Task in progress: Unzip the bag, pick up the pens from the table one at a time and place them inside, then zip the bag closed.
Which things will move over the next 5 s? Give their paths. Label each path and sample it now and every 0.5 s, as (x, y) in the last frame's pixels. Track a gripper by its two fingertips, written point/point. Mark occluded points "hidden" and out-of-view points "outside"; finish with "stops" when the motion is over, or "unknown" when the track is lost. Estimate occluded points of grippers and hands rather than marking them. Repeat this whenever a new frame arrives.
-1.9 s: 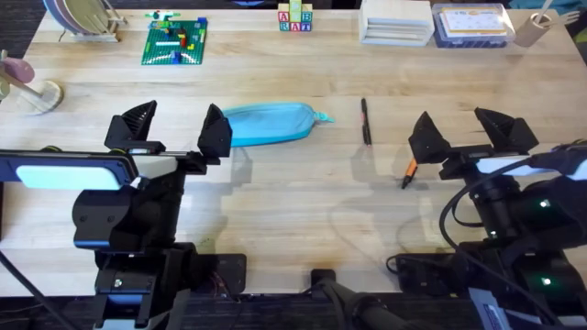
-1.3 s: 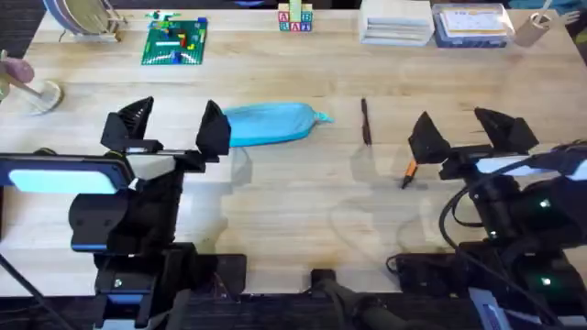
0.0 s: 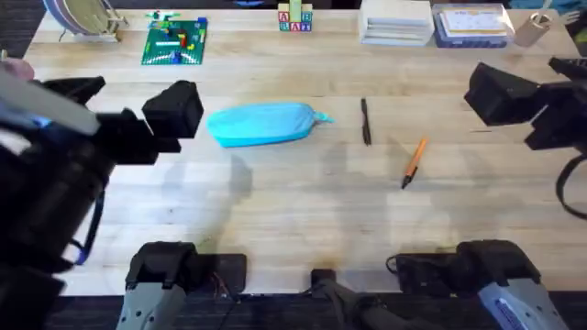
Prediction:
robot's left gripper: (105, 79)/(177, 79) (118, 69)/(185, 68) (145, 84)/(203, 84) (147, 86)/(204, 86) (158, 87)/(213, 100) (164, 89)/(209, 117) (184, 91)/(213, 123) (198, 95)/(215, 133) (195, 78)/(212, 120) (208, 92)/(218, 131) (215, 97)/(224, 135)
robot's right gripper: (484, 61)/(554, 57) (453, 81)/(513, 78) (435, 90)/(488, 88) stops

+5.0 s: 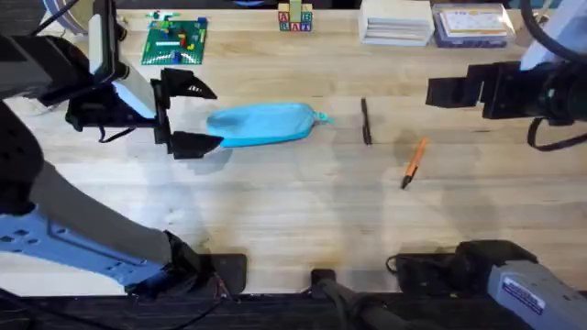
robot's left gripper: (215, 97)/(224, 135) (216, 97)/(224, 134) (220, 115)/(220, 115) stops
robot's right gripper: (435, 89)/(488, 87) (435, 89)/(488, 87) (435, 89)/(488, 87) (428, 92)/(478, 85) (407, 108)/(445, 73) (384, 122)/(403, 77) (367, 115)/(380, 72) (346, 121)/(353, 82) (338, 128)/(344, 92) (332, 128)/(336, 95) (321, 134)/(325, 102)

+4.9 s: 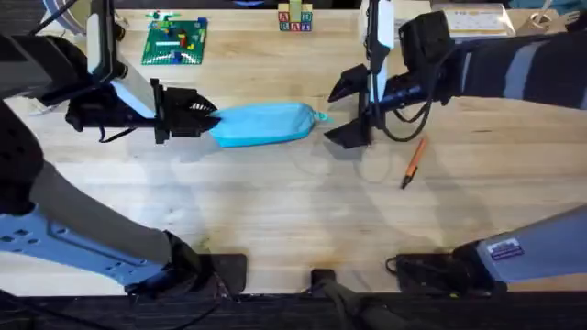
robot's right gripper: (324, 133)/(327, 102) (317, 137)/(320, 107) (315, 134)/(318, 105) (315, 134)/(318, 106) (314, 134)/(317, 108) (313, 130)/(316, 108) (314, 119)/(314, 119) (315, 113)/(315, 113) (316, 100)/(316, 100) (310, 97)/(310, 97) (300, 102)/(300, 102)

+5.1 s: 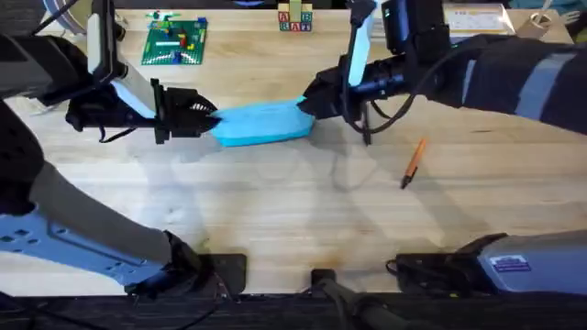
robot's right gripper: (296, 102)/(296, 102) (279, 108)/(279, 108) (254, 115)/(254, 115) (238, 119)/(238, 119) (227, 117)/(227, 117) (219, 124)/(219, 124) (215, 121)/(215, 121) (202, 120)/(202, 120) (200, 118)/(200, 118) (203, 120)/(203, 120) (207, 120)/(207, 120)

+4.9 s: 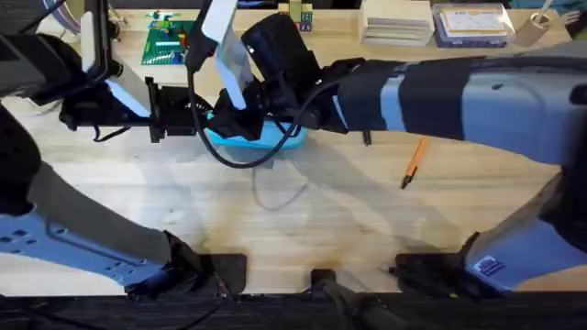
robot's left gripper: (216, 113)/(216, 113) (216, 114)/(216, 114) (216, 113)/(216, 113) (216, 113)/(216, 113) (214, 95)/(222, 132) (215, 97)/(223, 134) (192, 84)/(203, 125) (177, 77)/(196, 124) (169, 84)/(202, 137) (168, 95)/(208, 146) (168, 95)/(208, 146)
robot's right gripper: (207, 120)/(207, 120) (209, 122)/(209, 121) (194, 139)/(208, 96) (198, 123)/(216, 76) (224, 126)/(245, 77) (235, 121)/(257, 74) (244, 110)/(269, 64) (265, 106)/(287, 69) (293, 100)/(293, 100) (304, 112)/(304, 112) (295, 109)/(295, 109)

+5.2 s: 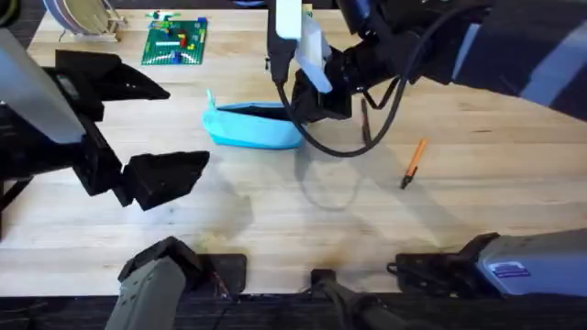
robot's right gripper: (289, 108)/(289, 108) (284, 126)/(284, 126) (284, 145)/(283, 106) (284, 144)/(283, 105) (302, 128)/(309, 80) (335, 127)/(364, 87) (401, 125)/(458, 134) (417, 124)/(465, 149) (412, 136)/(452, 161) (411, 140)/(449, 164) (409, 149)/(438, 166)

